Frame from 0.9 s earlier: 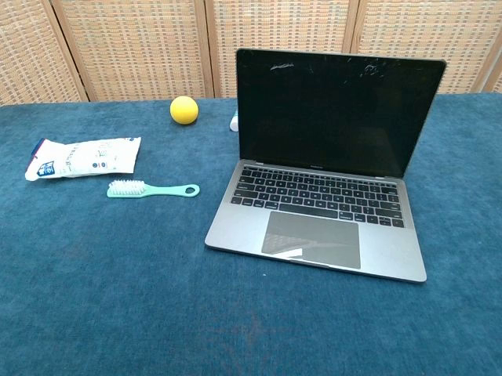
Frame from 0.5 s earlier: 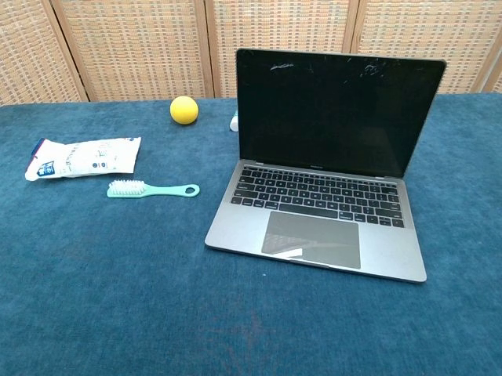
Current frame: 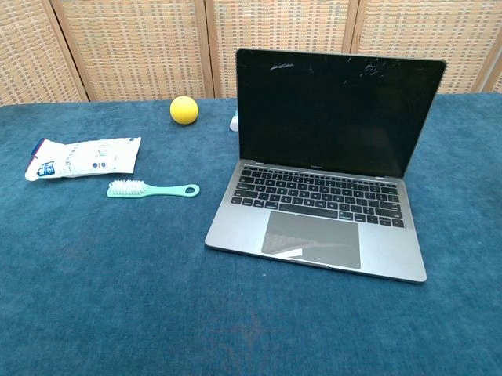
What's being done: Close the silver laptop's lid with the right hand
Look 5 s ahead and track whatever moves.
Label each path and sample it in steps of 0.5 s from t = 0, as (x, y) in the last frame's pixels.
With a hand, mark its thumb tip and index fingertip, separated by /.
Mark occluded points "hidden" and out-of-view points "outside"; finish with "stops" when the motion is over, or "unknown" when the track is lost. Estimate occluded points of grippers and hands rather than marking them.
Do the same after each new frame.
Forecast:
silver laptop: (325, 165) (325, 165) (325, 165) (325, 165) (327, 174) (322, 202) (318, 219) stops
black and white robot hand: outside (499, 3)/(453, 3) (462, 31)/(411, 34) (439, 45)/(398, 60) (436, 64)/(393, 85) (416, 131)/(368, 157) (403, 198)/(357, 223) (403, 221)/(360, 241) (411, 224)/(369, 240) (451, 146)/(405, 109) outside

